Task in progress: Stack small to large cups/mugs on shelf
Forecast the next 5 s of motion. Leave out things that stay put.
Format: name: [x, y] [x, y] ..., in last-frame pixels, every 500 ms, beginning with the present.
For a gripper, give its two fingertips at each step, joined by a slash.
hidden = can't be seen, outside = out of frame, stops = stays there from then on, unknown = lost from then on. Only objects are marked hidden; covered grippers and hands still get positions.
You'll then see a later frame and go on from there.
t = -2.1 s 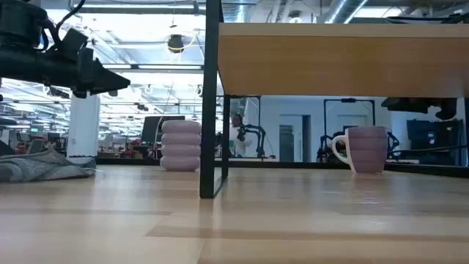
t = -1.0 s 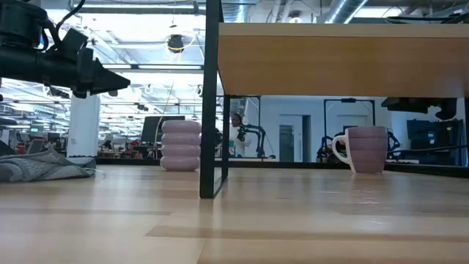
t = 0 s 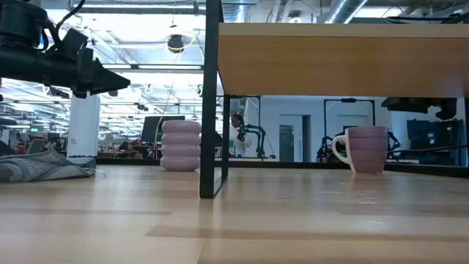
robot's right gripper: [387, 107]/[394, 111] [387, 107]/[394, 111] [386, 107]/[394, 111] [387, 107]/[394, 111] [387, 107]/[394, 111] [387, 107]/[394, 111] [386, 104]/[393, 108] [386, 104]/[393, 108] [386, 104]/[393, 108] [382, 65]/[388, 68] outside/[368, 3]

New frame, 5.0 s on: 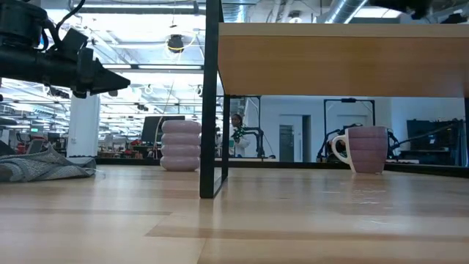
robot's right gripper: outside/[368, 3] outside outside outside [188, 48]/[192, 51] [176, 74]/[181, 77] [180, 94]/[185, 96] [185, 100]/[191, 103] [184, 101]/[194, 105] [183, 109]/[194, 115] [187, 125]/[200, 129]

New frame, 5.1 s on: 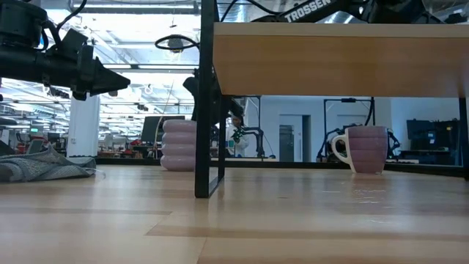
lilac ribbed bubble mug: [182, 145] [186, 143] [187, 142] [186, 120] [189, 85] [217, 28] [250, 6] [276, 6] [266, 1] [281, 1] [297, 3]
robot's right gripper: [189, 126]/[201, 130] [194, 129]/[196, 129] [195, 131]/[195, 131] [188, 106]/[188, 106] [188, 70]/[189, 70] [216, 21]/[216, 21] outside outside outside outside outside

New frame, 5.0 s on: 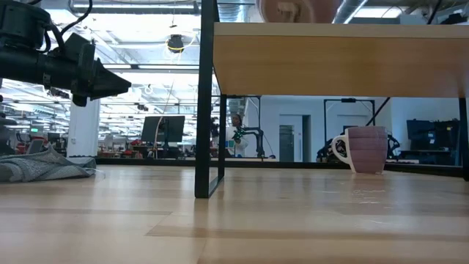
lilac ribbed bubble mug: [297, 3] [314, 2] [357, 2] [373, 3] [361, 4] [363, 4] [382, 3] [404, 3] [411, 2] stops
robot's right gripper: outside outside outside outside [367, 9]/[368, 9] [356, 15]/[356, 15] [363, 3]/[363, 3] outside outside outside outside

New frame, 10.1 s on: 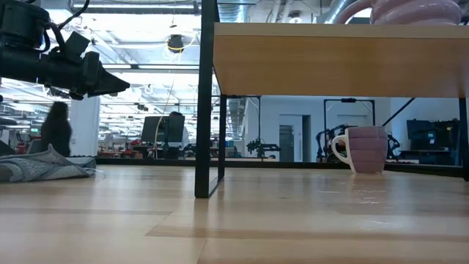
lilac ribbed bubble mug: [413, 1] [413, 1] [413, 1] [413, 1] [413, 1] [413, 1] [418, 1] [422, 1] [426, 1] stops
robot's right gripper: outside outside outside outside outside [342, 6]/[343, 16] outside/[350, 8] outside outside outside outside

